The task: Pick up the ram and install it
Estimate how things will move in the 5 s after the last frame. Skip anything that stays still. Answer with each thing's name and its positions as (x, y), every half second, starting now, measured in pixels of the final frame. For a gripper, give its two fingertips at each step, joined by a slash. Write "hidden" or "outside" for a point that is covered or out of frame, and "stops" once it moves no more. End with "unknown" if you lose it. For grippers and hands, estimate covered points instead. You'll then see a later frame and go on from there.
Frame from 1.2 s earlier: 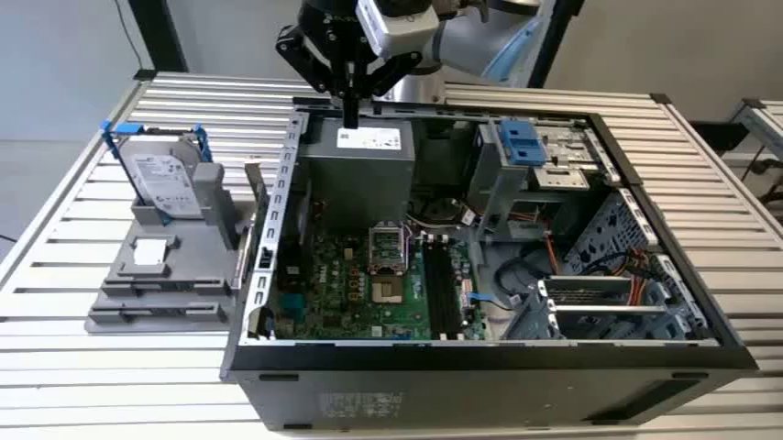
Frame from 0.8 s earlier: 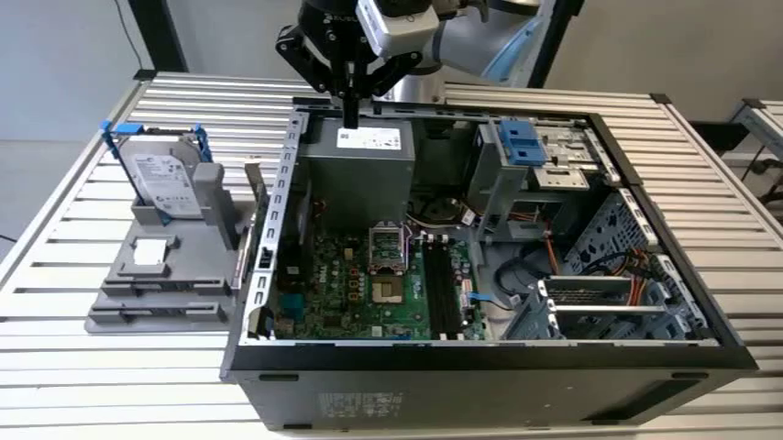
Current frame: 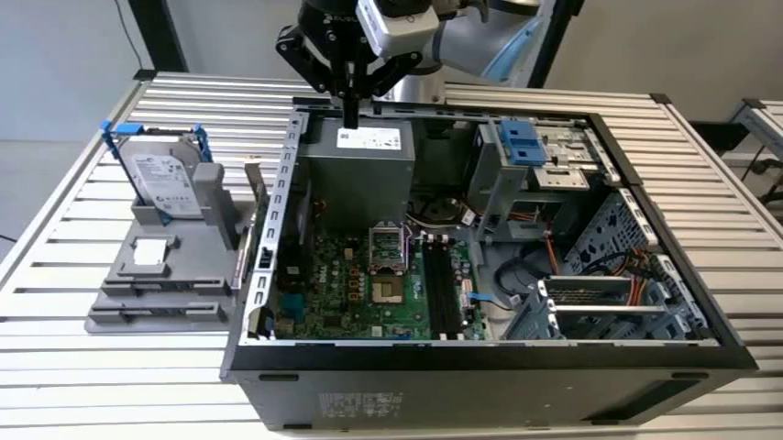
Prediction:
gripper: (352, 124)/(352, 124) (348, 124)/(348, 124) (338, 124)/(338, 124) (322, 123)/(322, 123) (308, 123)/(308, 123) (297, 122)/(297, 122) (285, 122)/(285, 122) (271, 122)/(271, 122) (256, 121)/(256, 121) (239, 121)/(239, 121) (220, 120)/(220, 120)

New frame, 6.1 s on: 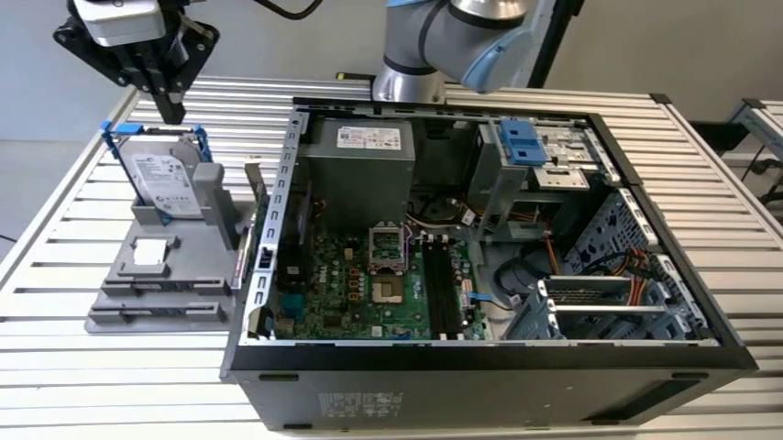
gripper: (176, 119)/(176, 119) (158, 119)/(158, 119) (140, 118)/(140, 118) (124, 118)/(124, 118) (117, 117)/(117, 117) (116, 121)/(116, 121) (112, 130)/(112, 130) (107, 140)/(107, 140) (102, 150)/(102, 150) (96, 162)/(96, 162) (88, 175)/(88, 175)

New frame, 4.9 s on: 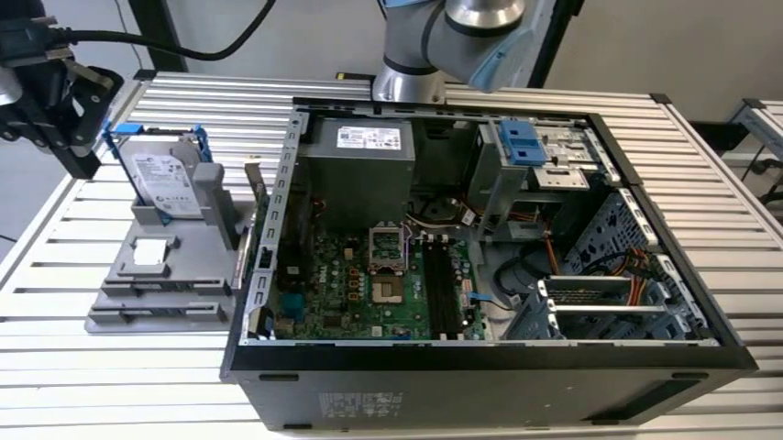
gripper: (90, 173)/(90, 173) (83, 184)/(83, 184) (83, 185)/(83, 185) (82, 185)/(82, 185) (82, 185)/(82, 185) stops

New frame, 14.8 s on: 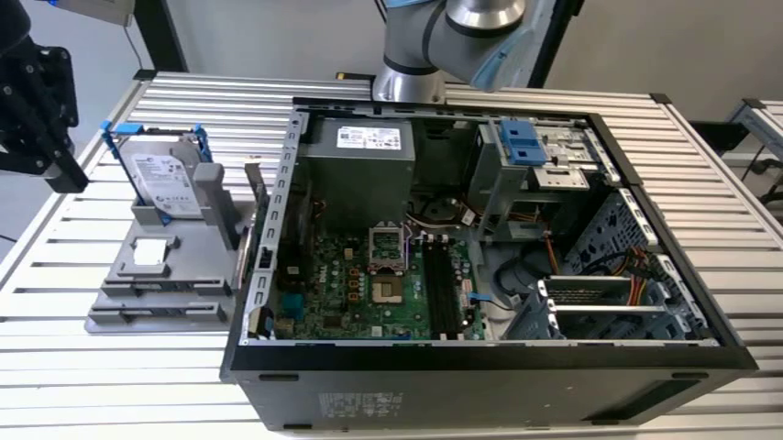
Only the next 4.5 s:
gripper: (77, 182)/(72, 191) (88, 142)/(43, 217) (88, 142)/(43, 217) (89, 142)/(43, 218) (93, 147)/(46, 222) (97, 152)/(50, 226) (97, 152)/(51, 227) (98, 153)/(51, 227) (101, 156)/(55, 230) (105, 161)/(61, 235)

